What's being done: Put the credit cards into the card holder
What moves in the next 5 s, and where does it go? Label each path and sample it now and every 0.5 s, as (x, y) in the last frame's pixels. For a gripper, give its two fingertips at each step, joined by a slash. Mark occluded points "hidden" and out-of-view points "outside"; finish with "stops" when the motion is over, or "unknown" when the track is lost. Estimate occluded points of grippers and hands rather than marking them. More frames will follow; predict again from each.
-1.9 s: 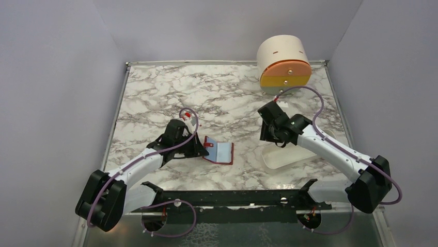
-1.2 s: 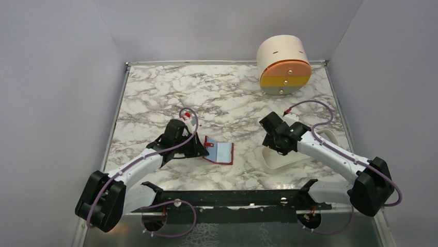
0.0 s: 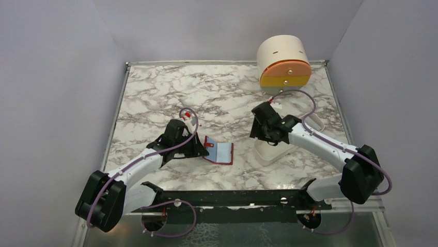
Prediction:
silver printed credit card: (311, 125) hidden hidden hidden hidden hidden hidden (307, 125) (277, 135) (247, 146) (233, 156)
robot's right gripper: (253, 134)/(265, 137) (278, 116)/(291, 115) (299, 119)/(314, 114) (301, 129)/(312, 123) (306, 126)/(313, 122) (308, 125)/(310, 124) (307, 121)/(308, 120) (304, 107)/(305, 107) (283, 113)/(284, 113) (248, 141)/(249, 141) (234, 154)/(234, 154)

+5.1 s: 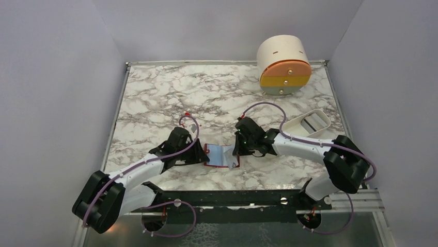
silver printed credit card: (231, 158) (231, 156) (229, 156) (228, 156) (227, 156) (227, 156) (227, 156) (227, 156) (226, 156) (225, 157) (222, 157)
robot's right gripper: (234, 153)/(235, 153) (232, 150)/(232, 150) (228, 148)/(228, 148) (227, 150)/(228, 150) (226, 151)/(227, 151) (226, 151)/(227, 151) (228, 151)/(228, 151) (228, 151)/(229, 151) (225, 152)/(228, 153) (224, 154)/(231, 155) (219, 156)/(225, 156)

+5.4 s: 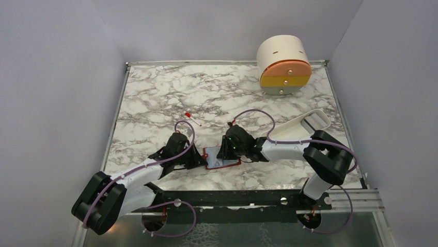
robot's right gripper: (217, 157)/(221, 157) (217, 156)/(223, 155) (232, 137)/(237, 135) (277, 104)/(284, 102) (306, 109)/(316, 106) (305, 119)/(316, 114) (306, 124)/(315, 119) (309, 124)/(317, 119) (311, 124)/(316, 121) stops

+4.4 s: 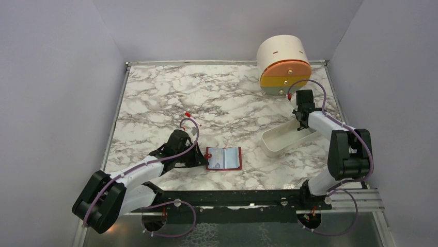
silver card with black stripe: hidden hidden hidden (312, 122) (256, 129) (221, 152) (219, 145) (219, 145) (218, 145) (217, 145) (216, 149)
robot's left gripper: (208, 163)/(208, 163) (208, 161)/(208, 161) (209, 161)/(209, 161) (208, 162)/(210, 161) (205, 159)/(211, 158) (206, 154)/(213, 153) (212, 147)/(219, 145) (215, 139)/(216, 139) (216, 139)/(216, 139) (216, 138)/(216, 138) (215, 141)/(215, 141)
robot's right gripper: (312, 123)/(316, 121) (314, 121)/(316, 120) (312, 120)/(313, 119) (304, 109)/(305, 109) (256, 120)/(256, 120) (223, 148)/(224, 148) (223, 142)/(223, 142) (223, 142)/(224, 141) (224, 142)/(224, 142) (222, 143)/(223, 143) (228, 147)/(234, 147)

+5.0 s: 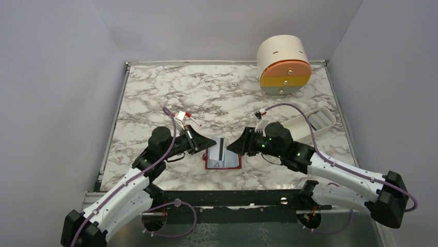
silver card with black stripe: (216, 149) (215, 153) (217, 155) (219, 158) (220, 161) (221, 160) (221, 158) (223, 157) (223, 158) stops
robot's left gripper: (215, 141)/(215, 141) (214, 146)/(214, 146) (216, 148)/(216, 147) (218, 151)/(218, 151) (219, 154)/(219, 154) (219, 152)/(219, 152) (220, 151)/(220, 151) (221, 150)/(221, 149) (221, 152)/(221, 152) (222, 153)/(223, 153) (220, 155)/(224, 154)
robot's right gripper: (228, 147)/(233, 147) (231, 153)/(236, 152) (235, 155)/(238, 154) (238, 158)/(241, 158) stops

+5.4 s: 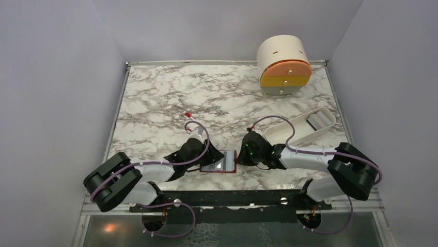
robot's left gripper: (217, 156)/(223, 154) (213, 154)/(220, 153) (211, 156)/(219, 154) (214, 157)/(221, 155) (217, 159)/(224, 157) (221, 156)/(229, 154) (211, 153)/(220, 151) (202, 154)/(210, 152) (204, 156)/(211, 153) (205, 152)/(213, 149) (205, 155)/(213, 152)
robot's right gripper: (236, 161)/(238, 161) (237, 162)/(239, 163) (232, 160)/(236, 161) (231, 162)/(234, 162) (231, 162)/(233, 163) (237, 161)/(241, 162) (228, 155)/(233, 155) (218, 157)/(223, 157) (218, 160)/(220, 160) stops

